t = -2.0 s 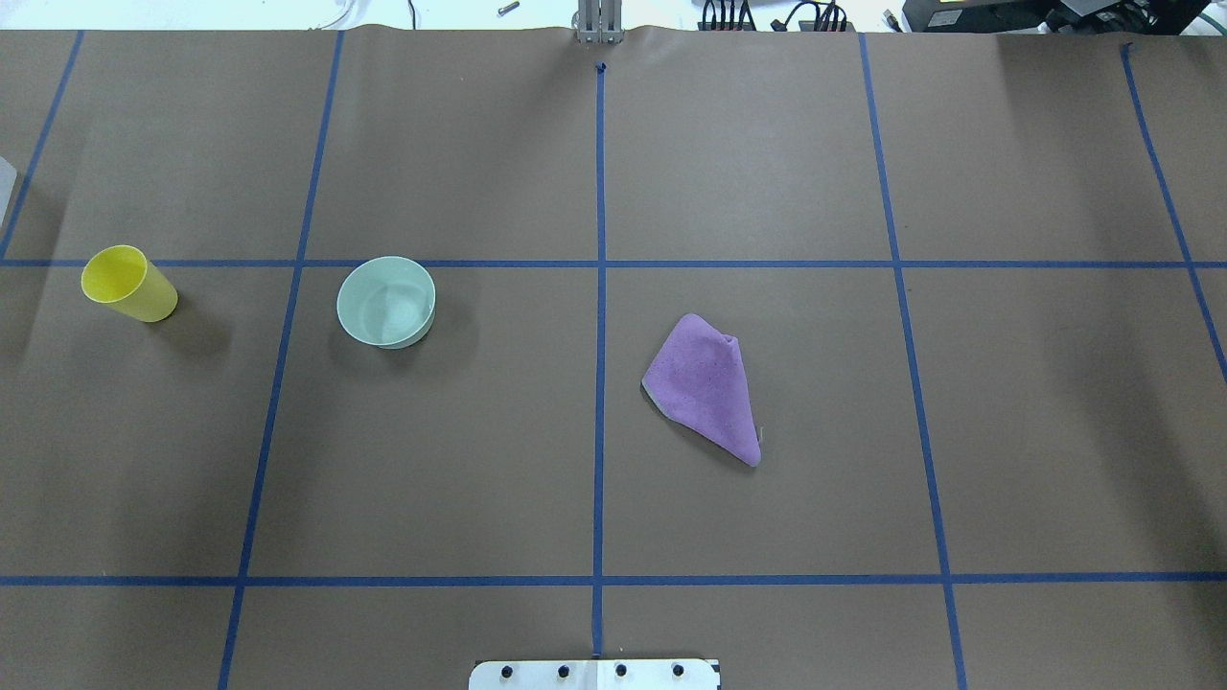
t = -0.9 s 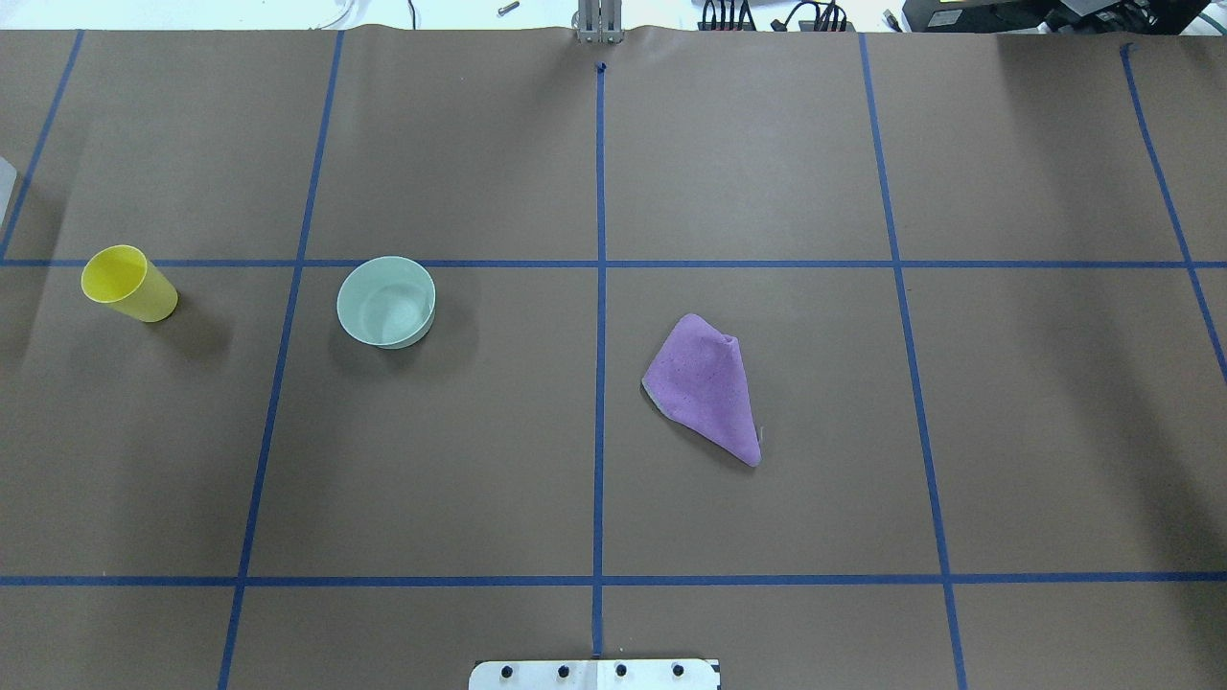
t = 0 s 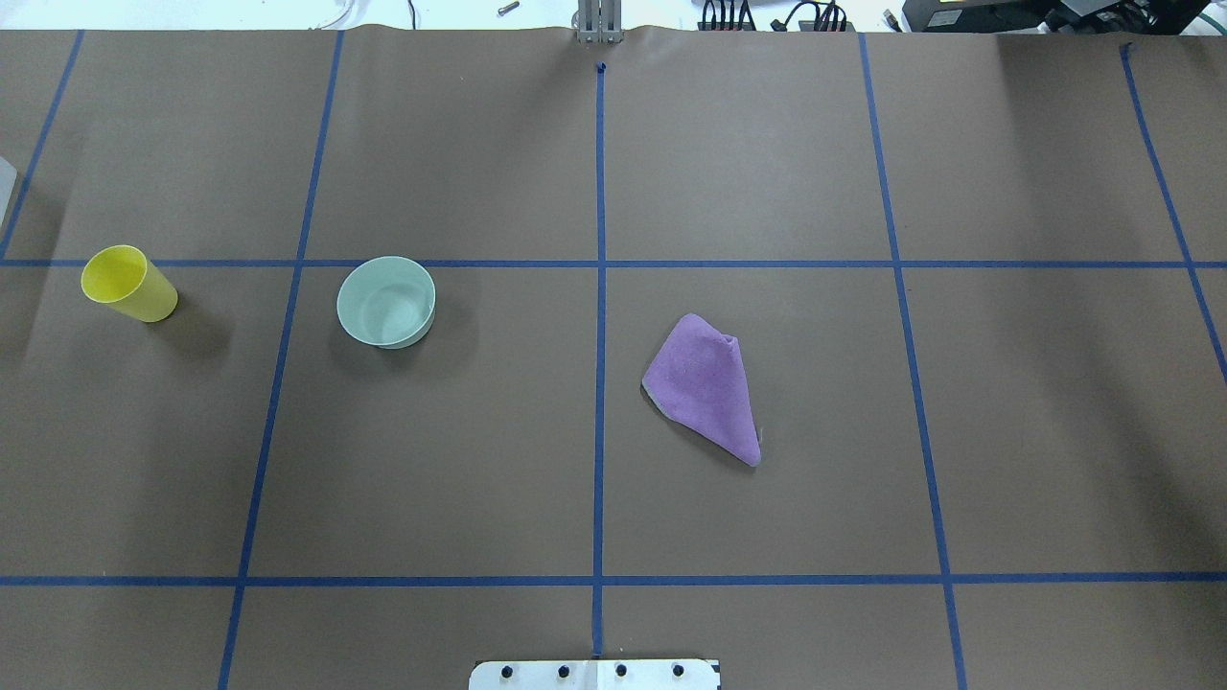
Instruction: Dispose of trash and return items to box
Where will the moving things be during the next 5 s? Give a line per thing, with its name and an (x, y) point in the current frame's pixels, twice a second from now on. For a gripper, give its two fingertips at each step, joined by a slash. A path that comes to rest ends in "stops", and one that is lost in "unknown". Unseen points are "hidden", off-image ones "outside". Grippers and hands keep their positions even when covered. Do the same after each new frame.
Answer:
yellow cup: (128, 284) (128, 284) (128, 284) (128, 284) (128, 283) (92, 257) (58, 232) hidden hidden hidden hidden
robot's left gripper: outside outside outside/(64, 274) (47, 264)/(110, 270) (90, 284)/(117, 287) (90, 270)/(92, 270) outside outside outside outside outside
robot's right gripper: outside (1189, 267)/outside (1141, 265)/(1220, 253) (1136, 266)/(1215, 254) (1136, 266)/(1214, 254) (1136, 266)/(1214, 254) (1130, 269)/(1207, 257) stops

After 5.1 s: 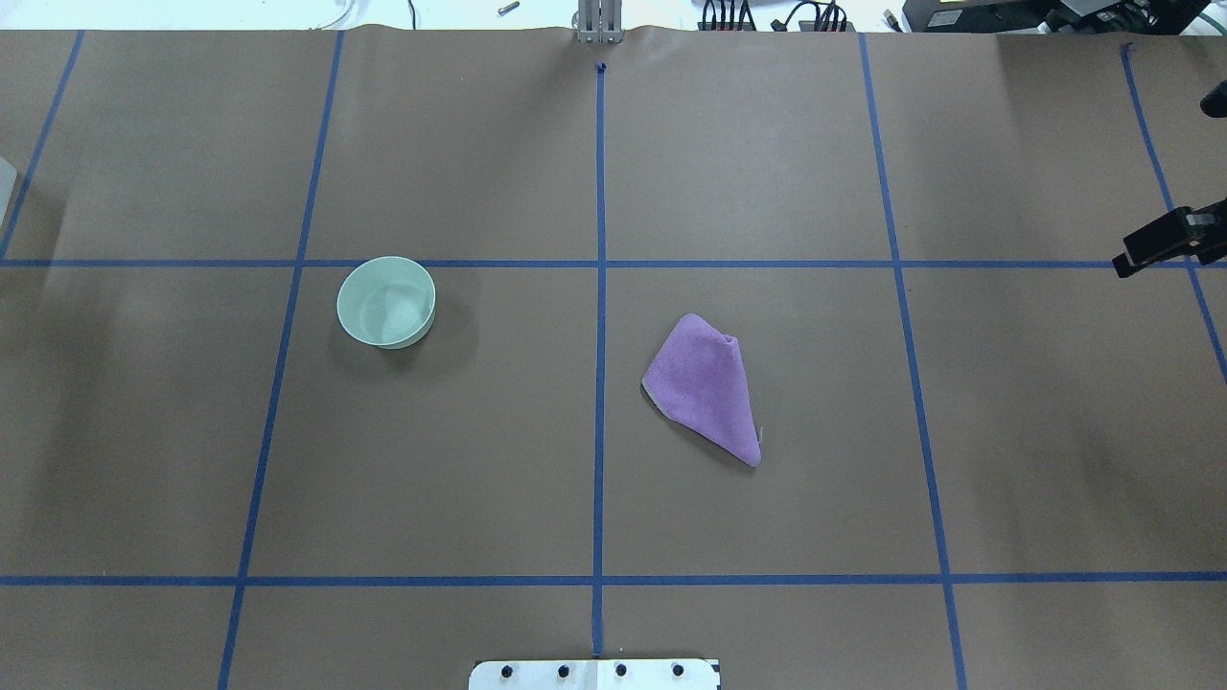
pale green bowl: (385, 303) (385, 303) (385, 303) (385, 303) (385, 303) (385, 303) (354, 270) (281, 213) (127, 155) hidden hidden
robot's left gripper: outside outside outside (87, 209)/(154, 220) (240, 293)/(304, 301) (312, 307)/(367, 310) (350, 305)/(354, 306) (244, 223)/(245, 223) outside outside outside

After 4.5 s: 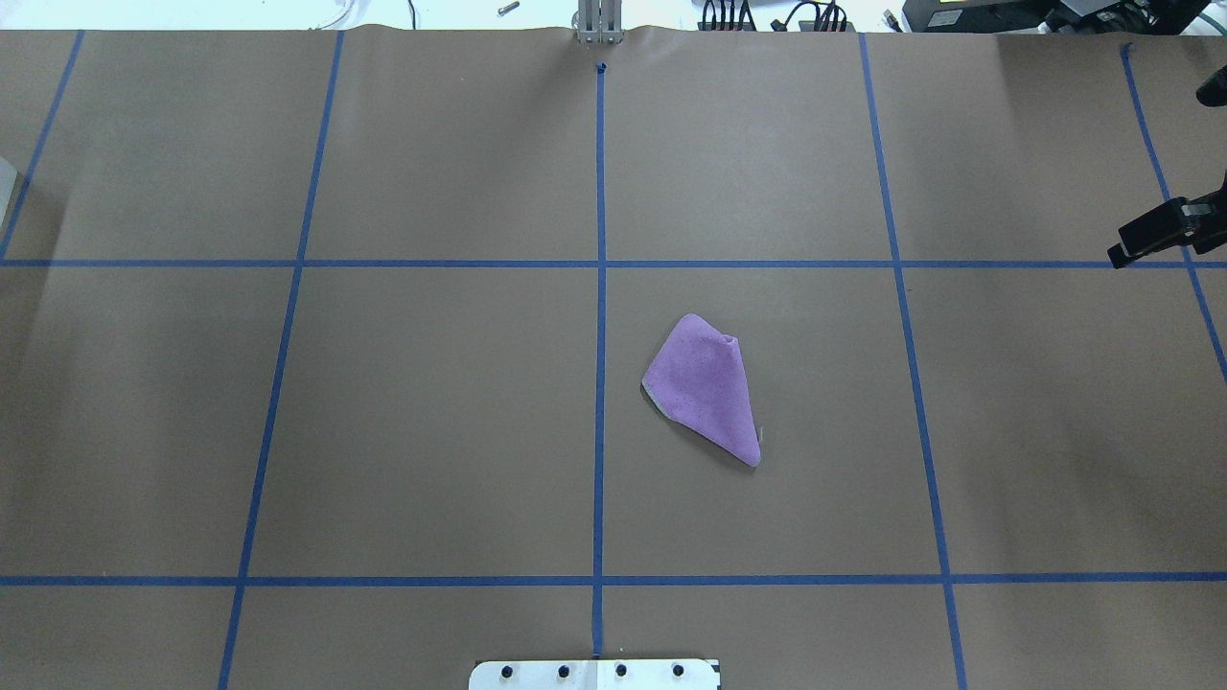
purple cloth: (704, 387) (704, 387) (704, 387) (704, 387) (704, 387) (704, 387) (704, 387) (704, 387) (704, 387) (704, 387) (752, 364)
robot's right gripper: (1115, 260)/(1192, 245) (1116, 257)/(1193, 243) (1116, 257)/(1194, 242) (1116, 257)/(1194, 242) (1074, 241)/(1154, 233) (922, 261)/(1005, 263) (815, 327)/(897, 330) (733, 357)/(808, 362) (717, 360)/(775, 363) (712, 357)/(755, 359) (741, 336)/(744, 336)

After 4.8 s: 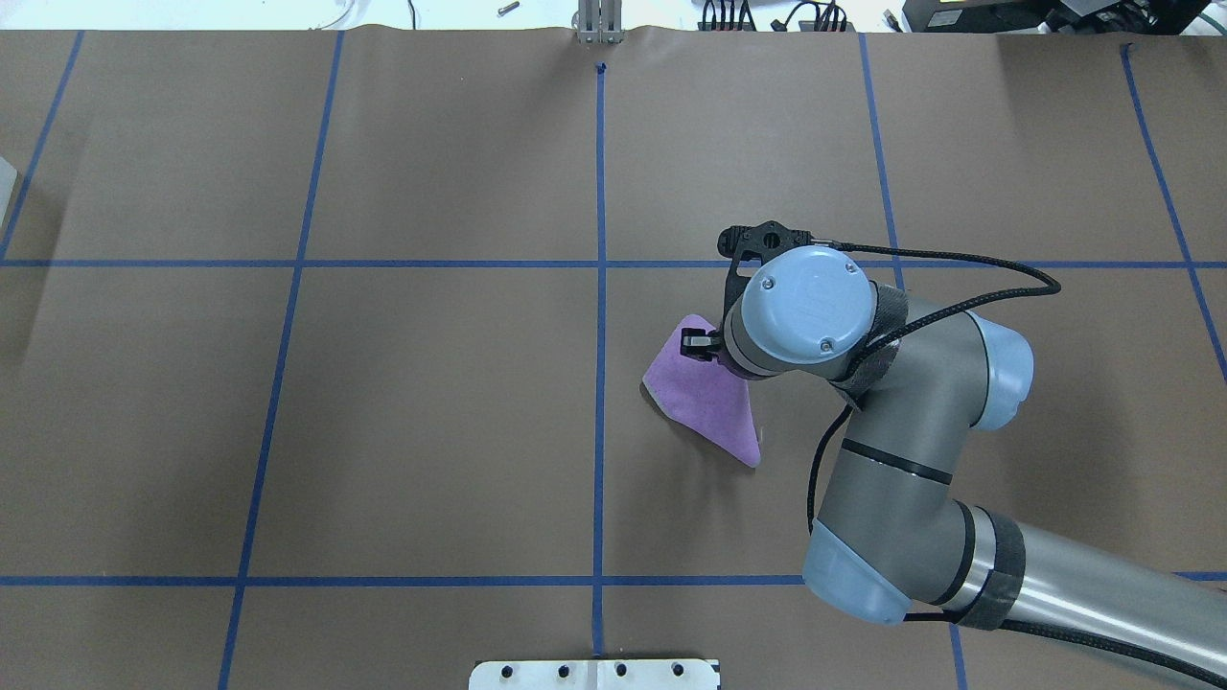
purple cloth: (704, 387) (845, 321) (987, 254) hidden hidden hidden hidden hidden hidden hidden hidden
robot's right gripper: (734, 351)/(737, 351) (786, 287)/(789, 287) (960, 207)/(963, 207) outside outside outside outside outside outside outside outside

